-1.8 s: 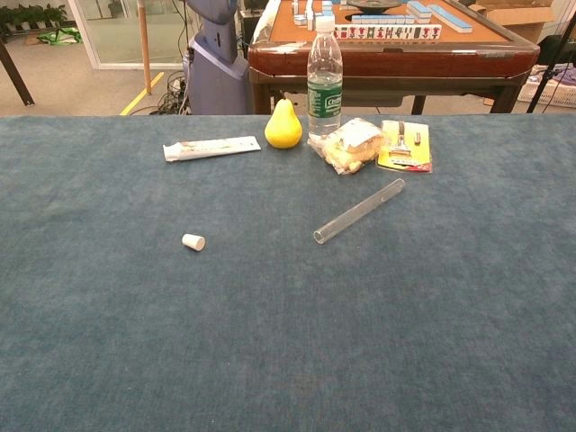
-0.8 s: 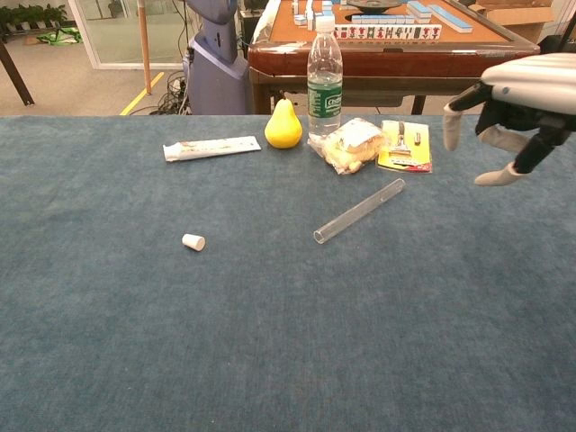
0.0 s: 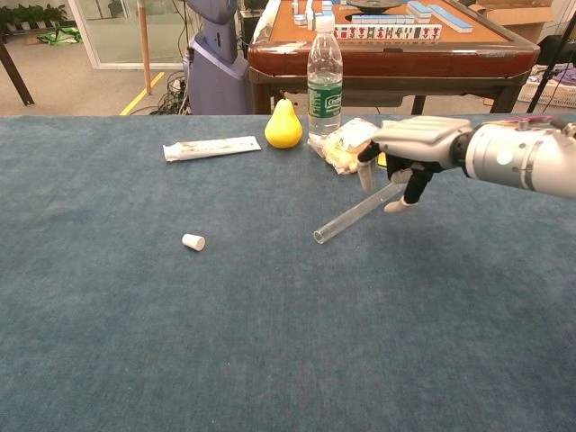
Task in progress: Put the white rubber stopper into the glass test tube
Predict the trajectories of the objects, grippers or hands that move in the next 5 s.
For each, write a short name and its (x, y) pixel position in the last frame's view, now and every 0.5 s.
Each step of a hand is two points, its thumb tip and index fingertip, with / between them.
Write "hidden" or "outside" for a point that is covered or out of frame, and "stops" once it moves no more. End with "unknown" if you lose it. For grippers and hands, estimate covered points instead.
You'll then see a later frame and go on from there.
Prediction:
glass test tube: (360, 211) (360, 211) (360, 211) (361, 211) (361, 212) (356, 188) (362, 146) (384, 128) (403, 125) (413, 133) (416, 137)
left robot hand: outside outside outside outside outside outside (6, 146)/(38, 103) (77, 168)/(109, 143) (138, 203)/(177, 192) (162, 238)/(208, 228) (174, 251)/(219, 242)
right robot hand: (386, 209)/(368, 190) (367, 221)/(351, 204) (362, 221)/(348, 208) (362, 220)/(350, 210) (361, 220)/(351, 209) (356, 194)/(346, 181) (361, 153)/(353, 138) (385, 136)/(376, 120) (406, 134)/(396, 117) (414, 140)/(404, 125) (418, 144)/(407, 128)

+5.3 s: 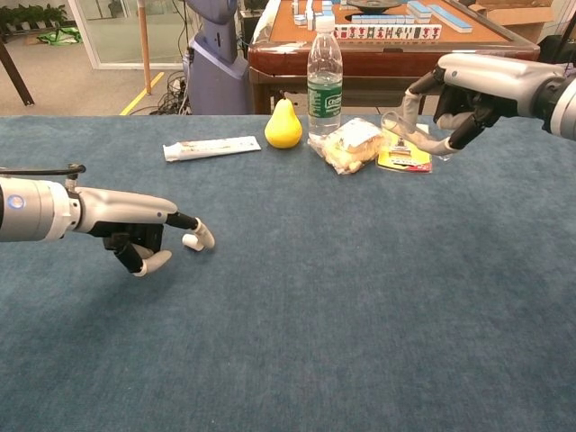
glass test tube: (417, 139) (411, 139) (409, 140) (415, 138) (418, 140) (417, 145) (414, 147) (415, 148) (417, 148) (409, 148) (381, 145)
white rubber stopper: (193, 242) (183, 237) (176, 235) (176, 234) (176, 234) (176, 234) (176, 234) (176, 234) (176, 234) (175, 214) (170, 154)
left robot hand: (169, 254)/(212, 246) (148, 244)/(192, 235) (140, 238)/(183, 230) (163, 214)/(202, 204) (179, 229)/(201, 214) (174, 235)/(193, 220) (166, 242)/(181, 223) (170, 240)/(181, 224) (172, 236)/(182, 224) (172, 217)/(179, 205) (167, 157)/(170, 143)
right robot hand: (419, 145)/(408, 130) (413, 147)/(402, 131) (410, 147)/(400, 131) (417, 144)/(405, 129) (419, 147)/(408, 132) (419, 150)/(408, 136) (416, 153)/(404, 139) (417, 153)/(405, 140) (419, 154)/(407, 140) (412, 154)/(400, 141) (383, 152)/(374, 138)

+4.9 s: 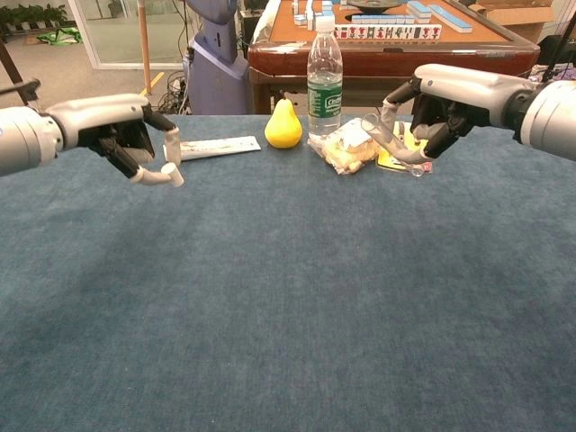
glass test tube: (393, 147) (329, 136) (281, 128) (257, 127) (254, 127) (258, 130) (263, 137) (266, 144) (263, 147) (271, 149) (269, 151)
white rubber stopper: (173, 175) (157, 74) (190, 50) (219, 58) (229, 69) (228, 75) (223, 92) (214, 99) (216, 104) (220, 114) (248, 102)
left robot hand: (170, 177)/(174, 164) (153, 77)/(156, 61) (187, 54)/(190, 37) (216, 62)/(217, 44) (224, 74)/(227, 57) (222, 81)/(225, 64) (216, 97)/(220, 80) (207, 105)/(212, 88) (211, 111)/(215, 94) (214, 121)/(220, 104) (213, 121)/(226, 101)
right robot hand: (396, 154)/(384, 139) (330, 144)/(330, 130) (279, 135)/(277, 122) (254, 133)/(256, 121) (251, 133)/(253, 122) (255, 135)/(255, 123) (257, 141)/(255, 128) (256, 145)/(256, 133) (252, 149)/(252, 137) (248, 149)/(249, 139) (253, 147)/(255, 137)

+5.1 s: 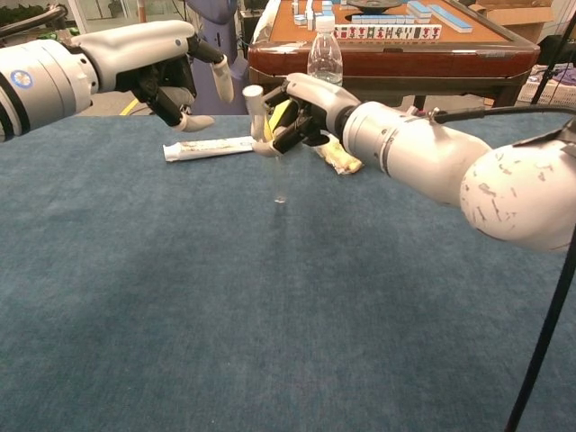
glass test tube: (268, 151) (297, 150) (334, 148) (337, 178) (323, 202) (326, 218) (330, 228) stops
white rubber stopper: (254, 99) (290, 98) (318, 99) (294, 149) (260, 189) (258, 185) (262, 212) stops
left robot hand: (212, 121)/(228, 101) (199, 116)/(216, 95) (185, 115)/(201, 94) (175, 124)/(192, 104) (170, 129)/(188, 107) (167, 136)/(185, 113) (161, 131)/(180, 109) (118, 123)/(135, 100) (23, 124)/(38, 98) outside outside
right robot hand: (254, 147)/(256, 137) (281, 145)/(286, 136) (315, 145)/(318, 134) (315, 182)/(317, 172) (291, 209)/(293, 198) (286, 214)/(276, 200) (298, 218)/(280, 191) (356, 167)/(341, 138) (490, 109)/(497, 101) outside outside

